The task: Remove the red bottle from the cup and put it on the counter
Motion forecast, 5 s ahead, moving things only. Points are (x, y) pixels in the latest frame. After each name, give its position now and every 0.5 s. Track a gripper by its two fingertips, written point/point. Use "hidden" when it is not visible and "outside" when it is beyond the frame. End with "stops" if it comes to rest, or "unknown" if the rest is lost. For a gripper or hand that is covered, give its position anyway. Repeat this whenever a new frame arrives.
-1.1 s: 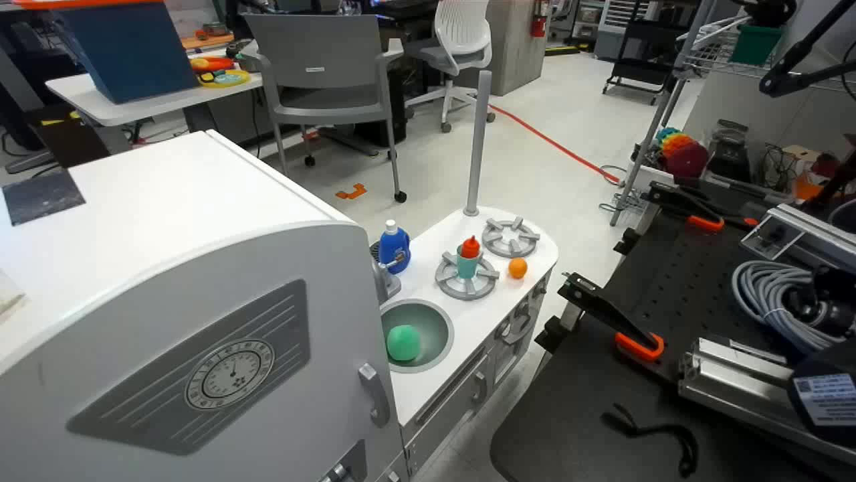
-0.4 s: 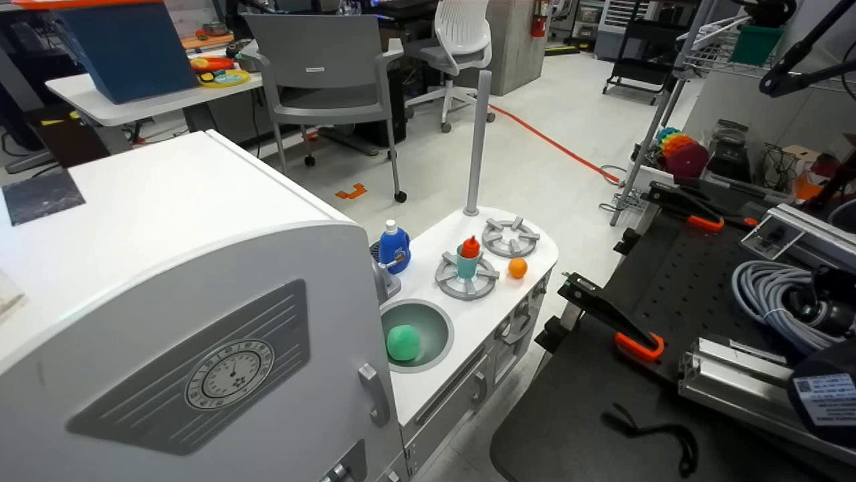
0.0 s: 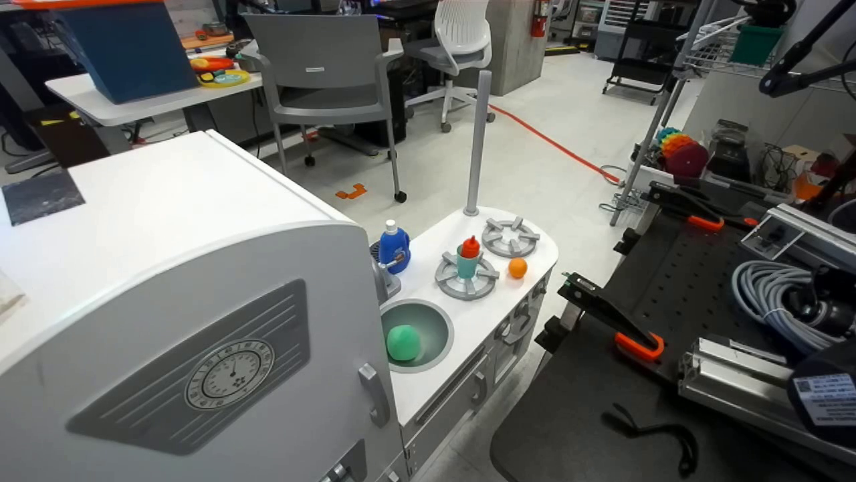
red bottle: (468, 257) (468, 257) (468, 257) (468, 257) (468, 257) (468, 257) (468, 257) (468, 257) (465, 253) (464, 232) (468, 195)
gripper: outside outside (558, 64)/(506, 85) (532, 154)/(492, 177) (495, 187)/(460, 210) (484, 216)/(450, 238) (485, 234)/(453, 257) (477, 245)/(460, 257) (471, 243)/(458, 252) (473, 221)/(458, 230) (479, 186)/(463, 191)

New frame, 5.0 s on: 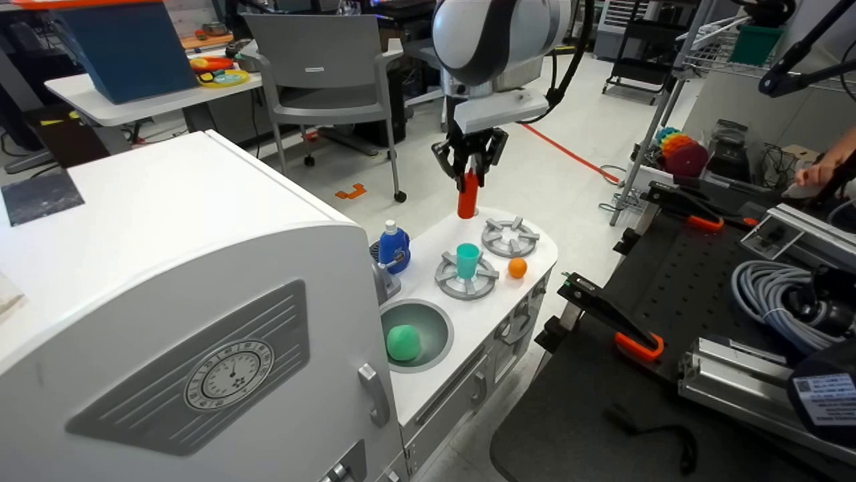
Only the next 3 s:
red bottle: (468, 195) (471, 187) (468, 210) (462, 225) stops
gripper: (479, 186)/(463, 191) (484, 176)/(467, 178) (479, 203)/(463, 205) (473, 220)/(458, 221) (472, 222)/(449, 224) (475, 221)/(437, 225) (495, 215)/(451, 222)

